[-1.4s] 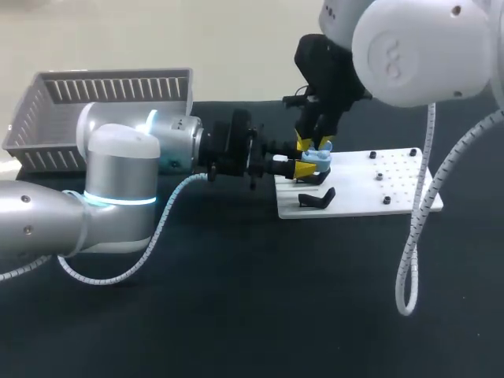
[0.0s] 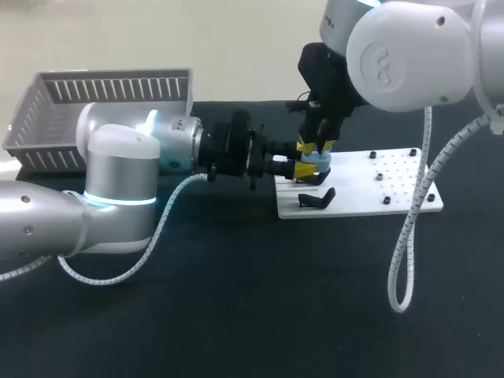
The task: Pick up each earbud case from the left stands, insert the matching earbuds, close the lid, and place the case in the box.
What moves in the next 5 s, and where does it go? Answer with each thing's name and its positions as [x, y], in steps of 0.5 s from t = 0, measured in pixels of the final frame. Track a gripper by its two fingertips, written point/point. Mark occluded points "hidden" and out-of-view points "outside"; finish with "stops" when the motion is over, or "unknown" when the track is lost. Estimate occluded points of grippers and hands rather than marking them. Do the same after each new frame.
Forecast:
robot's right gripper: [310, 152]/[319, 151] [309, 151]/[318, 150] [311, 151]/[320, 150] [310, 153]/[319, 152] [308, 153]/[316, 153] [301, 152]/[320, 150] [292, 150]/[339, 146] [316, 146]/[364, 147] [325, 155]/[374, 157] [325, 155]/[373, 158] [319, 154]/[367, 156]

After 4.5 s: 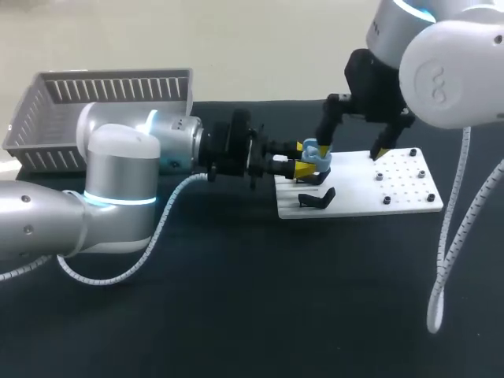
light blue earbud case: [317, 156] [317, 156] [317, 156] [317, 156] [317, 156] [317, 157] [317, 158] [317, 159] [287, 150] [237, 134] [188, 119]
robot's left gripper: [315, 157]/[315, 169] [315, 157]/[315, 169] [315, 157]/[315, 169] [315, 157]/[315, 169] [315, 157]/[315, 169] [316, 157]/[315, 169] [315, 157]/[315, 169] [315, 157]/[315, 169] [311, 152]/[311, 165] [268, 130]/[270, 143] [189, 128]/[195, 138]
robot's right gripper: [325, 155]/[373, 158] [319, 154]/[367, 156] [321, 125]/[368, 135] [326, 129]/[370, 143] [324, 137]/[368, 151] [321, 142]/[366, 156] [324, 130]/[369, 145] [352, 146]/[399, 159] [367, 144]/[412, 160] stops

